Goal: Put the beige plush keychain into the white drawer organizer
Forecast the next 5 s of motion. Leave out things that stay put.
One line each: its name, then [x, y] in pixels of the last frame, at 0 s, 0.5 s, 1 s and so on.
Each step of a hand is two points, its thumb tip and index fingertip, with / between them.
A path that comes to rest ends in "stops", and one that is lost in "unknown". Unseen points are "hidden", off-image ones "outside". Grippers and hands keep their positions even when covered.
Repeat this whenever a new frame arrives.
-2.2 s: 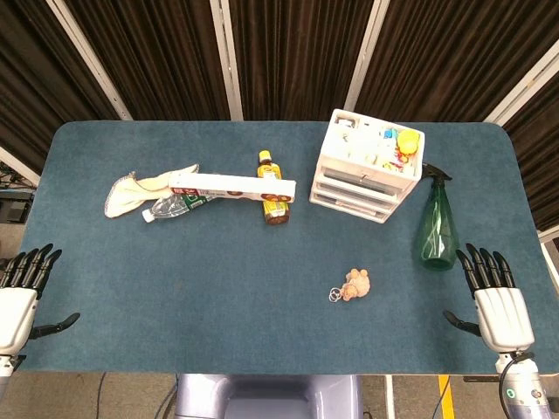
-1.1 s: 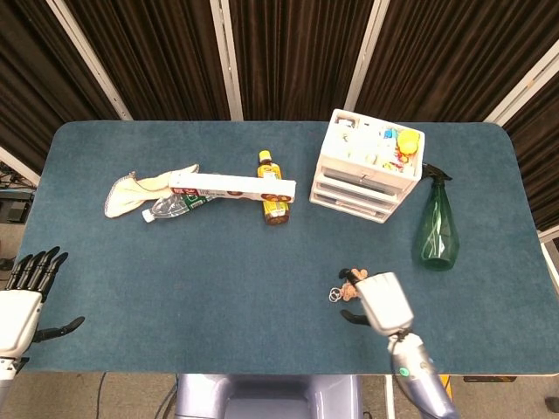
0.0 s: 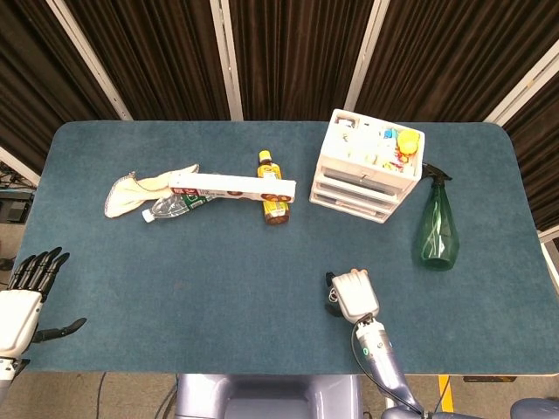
right robot hand: [327, 305]/[330, 285] [329, 305]/[333, 289] [333, 303]/[334, 293] [333, 301]/[334, 294] [334, 301]/[335, 293] [336, 301]/[337, 292] [339, 301]/[341, 293] [337, 300]/[338, 294] [336, 301]/[338, 295] [335, 296]/[336, 290] [332, 276]/[334, 270]

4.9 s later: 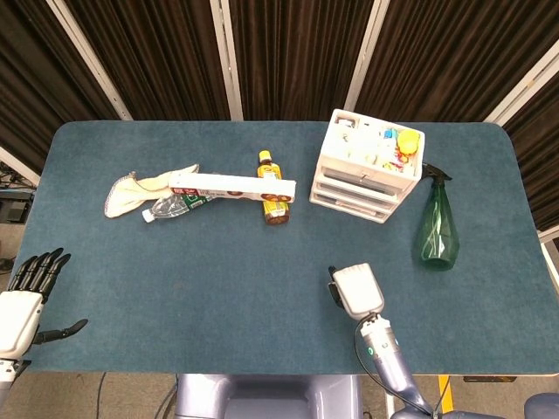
beige plush keychain: hidden [325, 256] [337, 229] [344, 203] [346, 197] [350, 194] stops
right robot hand: [331, 285]/[333, 278] [338, 244]/[341, 238] [347, 217]/[350, 211] [353, 193]/[357, 187] [354, 186]/[359, 180] [359, 179]/[363, 173] [363, 182]/[368, 175] [358, 189]/[362, 182] [358, 193]/[361, 182] [357, 199]/[356, 159] [362, 217]/[363, 168]

